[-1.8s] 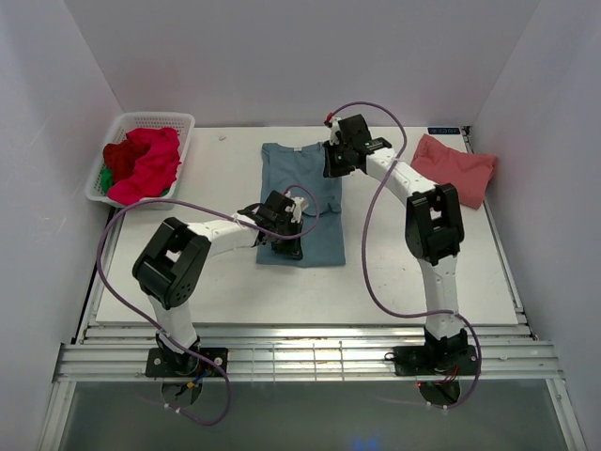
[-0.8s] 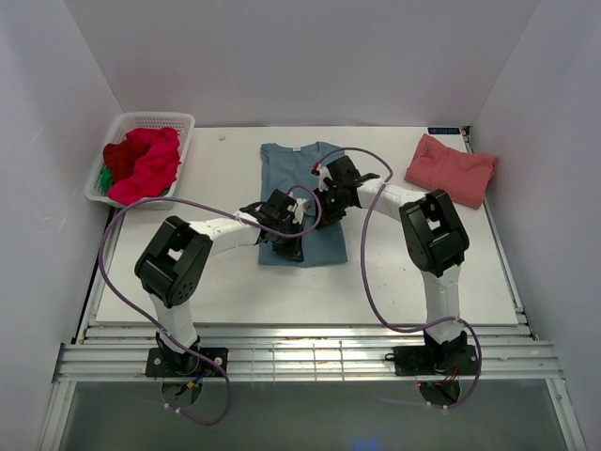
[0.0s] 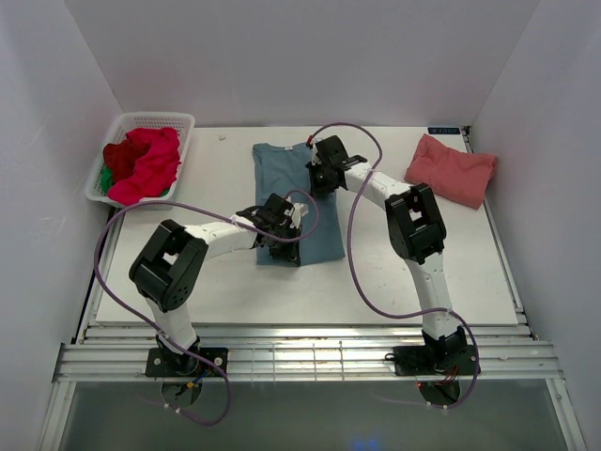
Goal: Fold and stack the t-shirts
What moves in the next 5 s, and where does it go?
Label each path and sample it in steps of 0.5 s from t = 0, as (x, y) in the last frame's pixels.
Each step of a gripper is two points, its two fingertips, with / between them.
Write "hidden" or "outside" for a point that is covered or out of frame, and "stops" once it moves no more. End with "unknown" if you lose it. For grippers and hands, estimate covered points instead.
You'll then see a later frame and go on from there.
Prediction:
blue-gray t-shirt: (298, 203) (298, 203) (298, 203) (298, 203) (298, 203) (299, 205) (306, 215) (306, 196) (303, 192) (304, 214) (304, 215)
robot's left gripper: (300, 265)/(300, 265) (298, 223)/(302, 223) (262, 245)/(276, 247) (251, 256)/(265, 257) (254, 257)/(267, 258) (264, 261)/(264, 261) (268, 278)/(268, 278) (275, 216)/(275, 216) (270, 214)/(270, 214) (265, 239)/(265, 239) (266, 226)/(266, 226)
robot's right gripper: (313, 193)/(313, 193) (321, 172)/(331, 169) (335, 239)/(355, 233) (330, 251)/(349, 247) (327, 254)/(345, 251) (332, 256)/(334, 255) (343, 275)/(344, 275) (338, 226)/(339, 226) (339, 213)/(340, 213) (345, 244)/(346, 244) (343, 230)/(343, 230)

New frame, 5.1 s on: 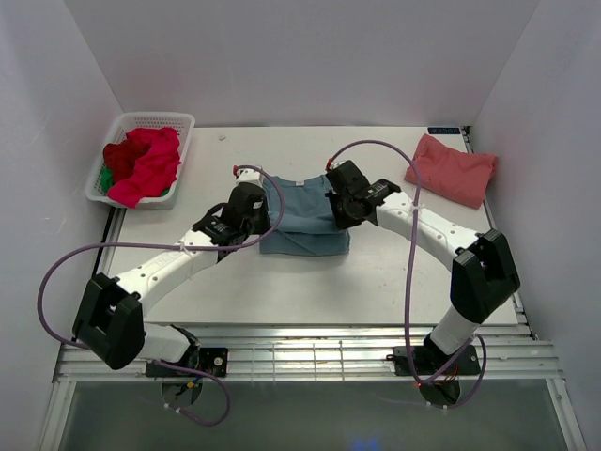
blue-gray t-shirt: (304, 215) (307, 211) (305, 202) (302, 188) (301, 188) (302, 188) (303, 189) (309, 193) stops
robot's left gripper: (267, 218)/(267, 218) (274, 208)/(274, 208) (271, 198)/(271, 198) (248, 158)/(265, 151) (280, 169)/(280, 169) (285, 191)/(289, 190) (281, 204)/(285, 203) (263, 175)/(274, 173) (256, 201)/(273, 196) (263, 176)/(278, 171) (289, 194)/(293, 191)
robot's right gripper: (341, 223)/(341, 223) (343, 207)/(343, 207) (337, 200)/(338, 200) (330, 165)/(351, 163) (329, 152)/(329, 152) (309, 185)/(309, 185) (316, 197)/(316, 197) (319, 181)/(344, 177) (328, 194)/(352, 191) (333, 202)/(358, 200) (336, 202)/(361, 202)

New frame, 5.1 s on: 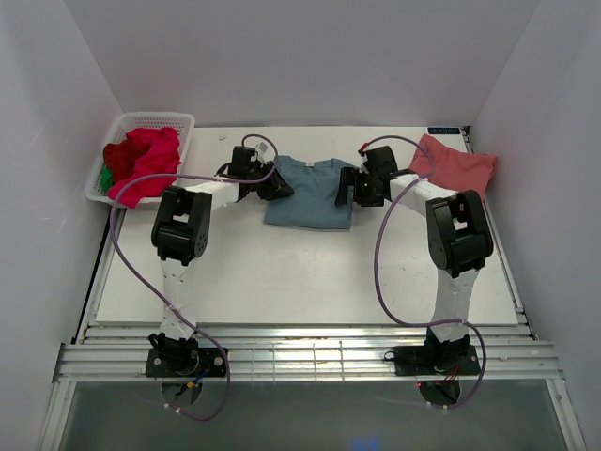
blue-gray t-shirt: (311, 194) (311, 194) (312, 194) (315, 194) (324, 191) (363, 169) (405, 160) (426, 161) (438, 157) (449, 156) (456, 159)
robot's left gripper: (290, 195)/(294, 192) (291, 199)/(295, 197) (291, 199)/(295, 198) (291, 199)/(295, 198) (290, 195)/(296, 193) (285, 194)/(291, 192) (281, 214)/(286, 212) (279, 221)/(284, 219) (278, 224)/(284, 222) stops
robot's right gripper: (337, 202)/(361, 204) (329, 195)/(350, 199) (313, 194)/(334, 197) (324, 200)/(326, 201) (341, 187)/(344, 186) (386, 165)/(390, 165) (424, 146)/(428, 146) (448, 160)/(452, 159) (461, 150)/(465, 150) (480, 150)/(484, 150) (486, 158)/(490, 158)

